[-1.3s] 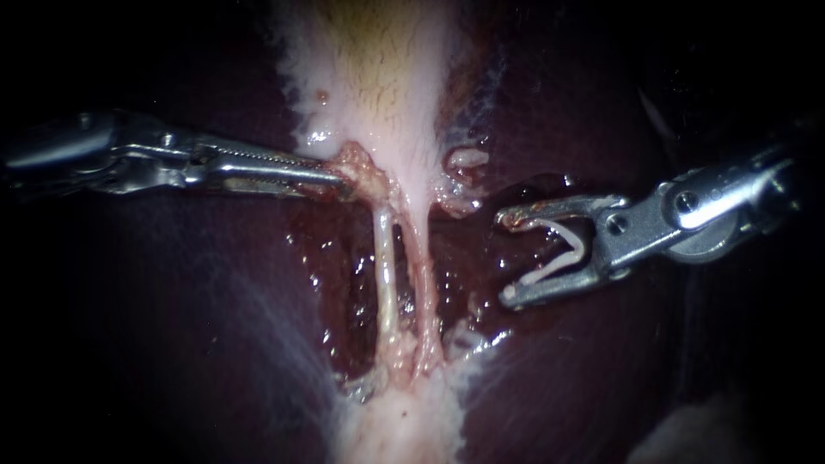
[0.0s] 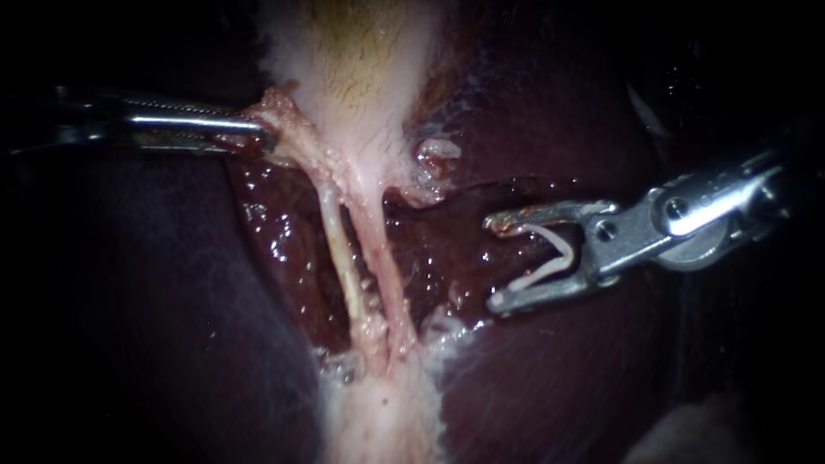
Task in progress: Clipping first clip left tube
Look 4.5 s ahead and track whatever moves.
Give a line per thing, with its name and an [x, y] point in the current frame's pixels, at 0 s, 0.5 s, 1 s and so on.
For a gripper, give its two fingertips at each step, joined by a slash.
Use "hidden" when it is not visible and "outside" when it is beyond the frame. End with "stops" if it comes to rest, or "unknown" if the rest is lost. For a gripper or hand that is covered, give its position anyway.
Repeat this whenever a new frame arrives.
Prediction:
white surgical clip: [539, 262] [478, 268] [425, 286] [401, 300] [401, 298] [375, 290] [365, 340] [352, 359] [340, 373] [335, 370]
pale yellowish tube: [343, 264] [343, 264] [343, 264] [343, 263] [344, 262] [342, 258] [344, 271] [337, 280] [331, 288] [331, 289]
right gripper: [487, 224]/[491, 305] [431, 232]/[427, 311] [382, 251]/[376, 328] [362, 270]/[357, 342] [362, 268]/[357, 339] [346, 264]/[335, 330] [322, 312]/[327, 379] [306, 332]/[315, 398] [292, 351]/[303, 410] [287, 365]/[294, 396]

